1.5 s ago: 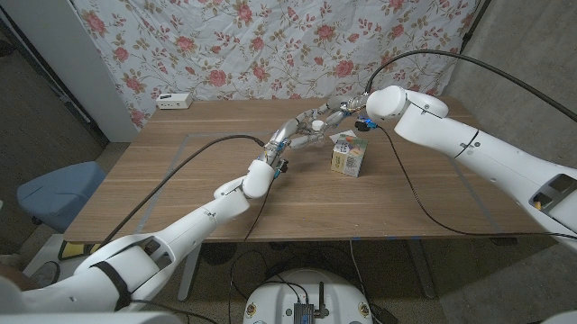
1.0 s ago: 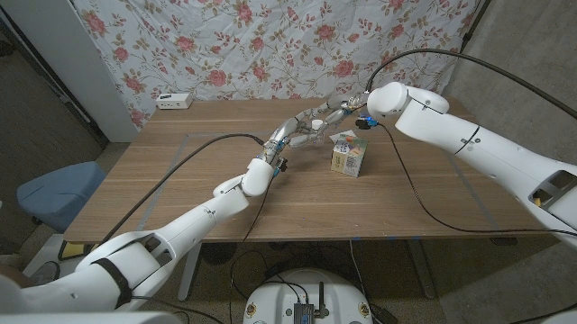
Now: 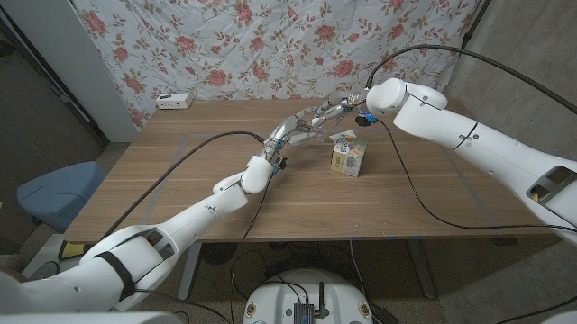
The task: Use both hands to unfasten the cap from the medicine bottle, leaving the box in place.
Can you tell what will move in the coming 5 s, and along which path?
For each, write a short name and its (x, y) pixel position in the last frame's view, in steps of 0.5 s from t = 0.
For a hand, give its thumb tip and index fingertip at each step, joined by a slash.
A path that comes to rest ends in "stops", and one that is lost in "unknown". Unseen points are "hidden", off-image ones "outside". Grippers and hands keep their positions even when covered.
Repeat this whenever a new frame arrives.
right robot hand: (315, 125)/(316, 115) (315, 126)/(318, 116) (316, 126)/(320, 116) (317, 126)/(321, 116) (318, 127)/(322, 116) (319, 127)/(323, 116) (319, 127)/(323, 116) (323, 127)/(321, 116) (326, 126)/(319, 116) stops

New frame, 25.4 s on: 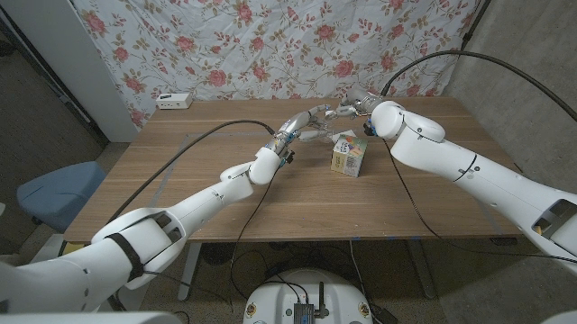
clear medicine bottle: (325, 131) (319, 133) (314, 134) (307, 137) (298, 140) (290, 144) (283, 148) (279, 150) (276, 152) stops
white bottle cap: (330, 114) (332, 112) (333, 110) (331, 110) (327, 110) (321, 112) (316, 114) (313, 117) (312, 120) (311, 124) (309, 128)
left robot hand: (327, 133)/(330, 106) (323, 135)/(325, 107) (318, 137)/(319, 109) (312, 140)/(311, 111) (305, 143)/(301, 114) (297, 147)/(292, 118) (289, 150)/(283, 121) (285, 152)/(278, 124) (283, 153)/(274, 126) stops
right robot hand: (326, 117)/(335, 112) (329, 115)/(337, 110) (331, 113)/(338, 108) (329, 112)/(336, 107) (325, 112)/(333, 107) (318, 114)/(326, 109) (313, 117)/(321, 112) (311, 120)/(319, 114) (310, 123)/(317, 118) (309, 127)/(316, 121) (308, 131)/(315, 125)

